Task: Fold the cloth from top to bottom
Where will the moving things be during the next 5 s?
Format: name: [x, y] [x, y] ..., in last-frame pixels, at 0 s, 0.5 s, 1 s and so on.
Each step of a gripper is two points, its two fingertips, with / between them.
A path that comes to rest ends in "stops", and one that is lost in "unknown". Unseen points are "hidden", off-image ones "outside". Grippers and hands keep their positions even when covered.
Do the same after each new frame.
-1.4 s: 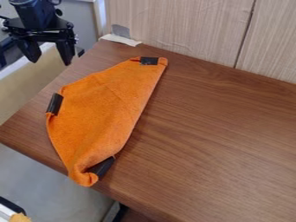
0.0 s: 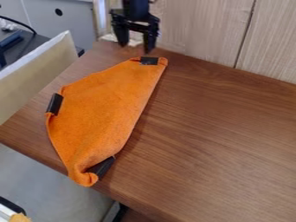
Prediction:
orange cloth with black tape: [102, 112] [102, 113] [101, 118] [99, 120] [97, 121] [95, 121] [96, 118] [96, 117] [91, 124] [88, 133] [86, 136]
black robot gripper: [123, 46]/[148, 53] [139, 55]/[160, 61] [142, 63]/[161, 69] [146, 68]/[160, 73] [147, 69]/[155, 72] [144, 68]/[150, 69] [140, 46]/[145, 47] [121, 37]/[126, 38] [90, 59]/[96, 60] [80, 117]/[86, 117] [81, 134]/[87, 136]

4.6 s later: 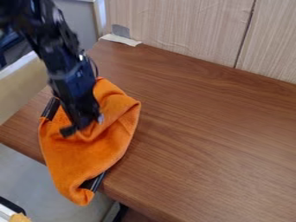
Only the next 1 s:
black robot gripper: [78, 128]/[84, 129] [82, 136]/[88, 137] [71, 125]/[92, 140]

